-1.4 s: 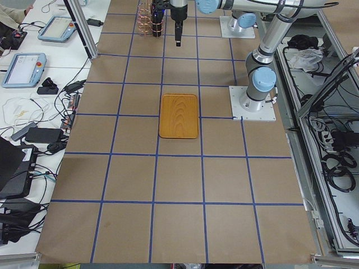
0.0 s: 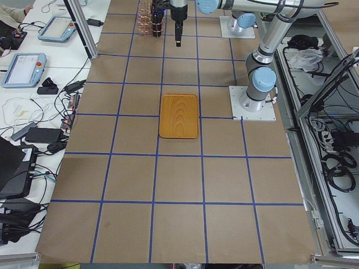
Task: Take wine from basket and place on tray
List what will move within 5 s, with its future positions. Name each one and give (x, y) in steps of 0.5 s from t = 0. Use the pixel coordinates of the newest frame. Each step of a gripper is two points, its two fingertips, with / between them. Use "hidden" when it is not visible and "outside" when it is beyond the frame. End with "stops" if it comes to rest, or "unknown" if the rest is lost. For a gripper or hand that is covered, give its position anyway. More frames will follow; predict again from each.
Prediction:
dark wine bottle: (158, 17) (158, 17) (158, 17) (158, 17) (158, 17) (158, 17) (158, 14) (158, 10) (158, 7) (172, 20) (180, 34)
robot's right gripper: outside outside outside (156, 0)/outside outside outside outside outside outside (179, 2)/outside (183, 20)/(183, 17)

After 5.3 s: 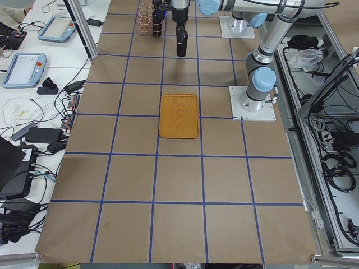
dark wine bottle: (182, 41) (180, 48) (179, 54) (178, 54) (178, 55) (177, 56) (177, 56) (177, 56) (177, 56) (177, 56) (174, 58)
robot's left gripper: (180, 48)/(181, 38) (180, 48)/(181, 38) (180, 49)/(181, 38) (180, 48)/(181, 38) (180, 49)/(180, 39) (178, 46)/(179, 36) (175, 35)/(177, 25) (178, 41)/(181, 31) (177, 45)/(180, 36) (177, 45)/(178, 39) (177, 44)/(178, 41)
robot's right gripper: (183, 28)/(183, 25) (181, 36)/(182, 32) (179, 41)/(180, 38) (178, 42)/(180, 37) (176, 34)/(178, 26) (173, 9)/(175, 1) outside outside stops

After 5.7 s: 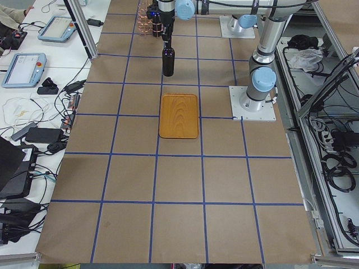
dark wine bottle: (168, 60) (171, 78) (174, 92) (177, 97) (180, 101) (182, 103) stops
robot's left gripper: (168, 46)/(169, 43) (165, 64)/(167, 61) (173, 82)/(175, 78) (177, 89)/(180, 85) (178, 91)/(180, 86) (179, 93)/(181, 88) (179, 93)/(181, 87) (183, 87)/(186, 73) (182, 71)/(181, 59) (178, 48)/(179, 38) (179, 38)/(180, 27)

